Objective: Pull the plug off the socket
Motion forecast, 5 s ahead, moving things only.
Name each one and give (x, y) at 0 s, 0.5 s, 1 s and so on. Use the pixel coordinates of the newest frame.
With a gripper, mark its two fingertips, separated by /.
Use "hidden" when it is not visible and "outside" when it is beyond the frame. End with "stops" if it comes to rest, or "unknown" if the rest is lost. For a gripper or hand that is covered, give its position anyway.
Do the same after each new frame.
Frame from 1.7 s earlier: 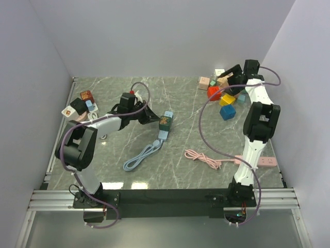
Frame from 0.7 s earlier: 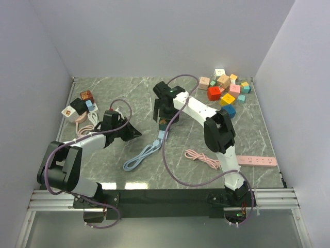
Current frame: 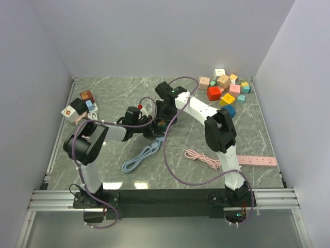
light blue power strip: (164, 126) (166, 121) (166, 119) (166, 118) (166, 118) (168, 117) (169, 117) (166, 116) (161, 113) (157, 116) (155, 121)
dark green cube plug: (163, 124) (166, 118) (166, 115) (166, 114) (166, 114) (170, 112) (174, 114) (172, 116) (167, 114) (164, 118) (162, 121)
robot's left gripper: (165, 135)/(165, 135) (167, 133)/(167, 133) (168, 131)/(168, 131) (167, 131)/(167, 131) (167, 131)/(167, 131) (167, 128)/(167, 128) (161, 129)/(161, 129) (154, 110)/(162, 106) (152, 110)/(161, 107) (158, 105)/(165, 104) (159, 114)/(162, 113)
robot's right gripper: (157, 124)/(168, 125) (160, 116)/(171, 119) (160, 114)/(170, 117) (158, 113)/(168, 116) (157, 114)/(166, 118) (163, 114)/(173, 117) (168, 117)/(178, 119) (164, 117)/(173, 120) (161, 116)/(169, 120) (157, 119)/(165, 122) (155, 120)/(163, 124)

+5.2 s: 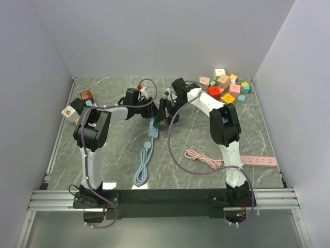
light blue power strip: (154, 122) (148, 123) (182, 113) (187, 116) (177, 114) (166, 113) (167, 114) (170, 116) (190, 124) (234, 137) (252, 142)
dark green cube plug: (161, 122) (194, 99) (219, 84) (222, 85) (223, 88) stops
robot's left gripper: (158, 116)/(161, 115) (151, 119)/(155, 117) (187, 104)/(189, 102) (196, 117)/(198, 113) (184, 111)/(192, 104) (153, 115)/(163, 107) (140, 120)/(151, 111) (129, 126)/(139, 115) (128, 126)/(138, 117) (129, 128)/(140, 119) (123, 122)/(134, 113)
robot's right gripper: (157, 122)/(165, 126) (189, 99)/(197, 105) (222, 79)/(226, 89) (222, 77)/(228, 90) (221, 75)/(232, 87) (179, 107)/(193, 112) (160, 111)/(174, 111) (165, 120)/(175, 120) (187, 131)/(195, 134) (237, 137)/(239, 145) (252, 135)/(254, 147)

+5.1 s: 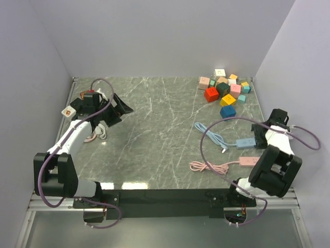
white power strip: (90, 103) (90, 103) (90, 103) (90, 103) (90, 103) (107, 100) (137, 110) (168, 126) (167, 127) (165, 127) (157, 131)
reddish brown cube plug: (87, 97) (87, 97) (87, 97) hidden hidden (114, 92) (136, 104) (168, 120) (167, 121) (166, 122) (159, 125)
small light blue plug: hidden hidden (91, 106) hidden hidden hidden hidden (161, 127) (161, 129) (161, 129) (158, 134)
robot's left gripper: (121, 120)/(132, 110) (93, 110)/(103, 98) (85, 112)/(95, 103) (98, 124)/(107, 118) (89, 123)/(99, 115) (98, 121)/(100, 120) (149, 132)/(152, 132) (149, 148)/(155, 147) (139, 147)/(154, 143) (122, 130)/(136, 122) (129, 131)/(141, 123)
robot's right gripper: (253, 132)/(256, 146) (223, 108)/(234, 121) (182, 115)/(196, 120) (178, 112)/(192, 117) (177, 114)/(192, 119) (177, 116)/(191, 120) (176, 112)/(190, 116) (176, 112)/(191, 118) (161, 109)/(176, 117) (162, 121)/(172, 126) (151, 124)/(161, 126)

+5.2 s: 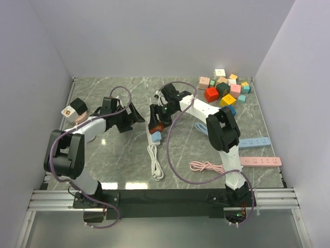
white power strip: (153, 132) (149, 132) (149, 132) (152, 130) (157, 126) (153, 128) (145, 134) (144, 135) (145, 132) (147, 130) (148, 129)
reddish brown cube plug: (156, 127) (154, 126) (154, 126) (157, 124) (162, 121) (172, 112) (187, 98) (220, 84) (216, 78) hidden hidden
small light blue plug: (156, 136) (154, 136) (154, 136) (158, 135) (162, 132) (158, 133) (151, 138) (150, 139) (152, 136) (153, 133) (154, 132)
robot's left gripper: (133, 128)/(144, 120) (141, 125)/(152, 118) (147, 123)/(151, 121) (151, 120)/(155, 118) (155, 118)/(159, 116) (154, 118)/(157, 117) (146, 127)/(150, 125) (145, 127)/(149, 125) (146, 124)/(150, 122) (147, 122)/(151, 119) (149, 120)/(152, 117)
robot's right gripper: (149, 129)/(158, 130) (146, 129)/(154, 129) (146, 128)/(154, 128) (153, 125)/(160, 126) (157, 123)/(165, 124) (163, 118)/(171, 118) (179, 98)/(187, 102) (218, 79)/(223, 88) (217, 70)/(222, 81) (212, 60)/(222, 71) (160, 121)/(173, 123)

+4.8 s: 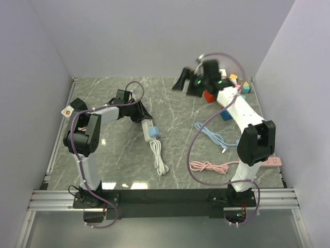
white power strip: (148, 129) (148, 130) (148, 131) (148, 133) (147, 135) (146, 136) (148, 136) (156, 133) (156, 132) (156, 132) (162, 130)
small light blue plug: (154, 132) (154, 133) (154, 134) (156, 134) (169, 124) (198, 96) (212, 83) hidden (212, 86) stops
robot's left gripper: (149, 120)/(152, 118) (149, 120)/(153, 117) (149, 122)/(153, 120) (149, 123)/(152, 121) (147, 128)/(150, 126) (146, 128)/(150, 126) (147, 128)/(150, 125) (157, 123)/(160, 121) (151, 124)/(162, 116) (126, 123)/(138, 113) (118, 126)/(130, 115)
robot's right gripper: (174, 89)/(187, 94) (150, 130)/(162, 130) (149, 133)/(156, 133) (149, 139)/(153, 139) (163, 122)/(167, 124) (201, 92)/(205, 95) (209, 78)/(214, 86) (205, 81)/(214, 90) (169, 114)/(184, 118) (151, 130)/(168, 129) (152, 136)/(161, 135)

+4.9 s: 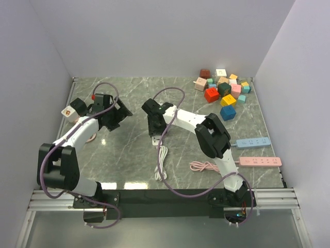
white power strip: (156, 132) (198, 120) (235, 121) (243, 130) stops
round pink socket with black and white cube plugs: (76, 111) (76, 111) (76, 111) (76, 111) (76, 111) (76, 111) (76, 111) (76, 111) (78, 110) (107, 109) (140, 113)
robot's left gripper: (120, 125)/(132, 114) (116, 126)/(128, 115) (118, 127)/(130, 117) (111, 123)/(123, 112) (76, 115)/(87, 101) (65, 119)/(75, 105) (65, 126)/(72, 110) (68, 124)/(67, 108) (71, 122)/(71, 106) (105, 109)/(112, 97) (143, 114)/(155, 106)
robot's right gripper: (153, 136)/(160, 135) (192, 118)/(200, 124) (235, 118)/(239, 127) (241, 126)/(244, 136) (231, 108)/(239, 123) (170, 115)/(184, 119) (164, 114)/(180, 116) (163, 116)/(178, 118) (163, 119)/(177, 121) (164, 118)/(178, 120) (160, 118)/(174, 117)

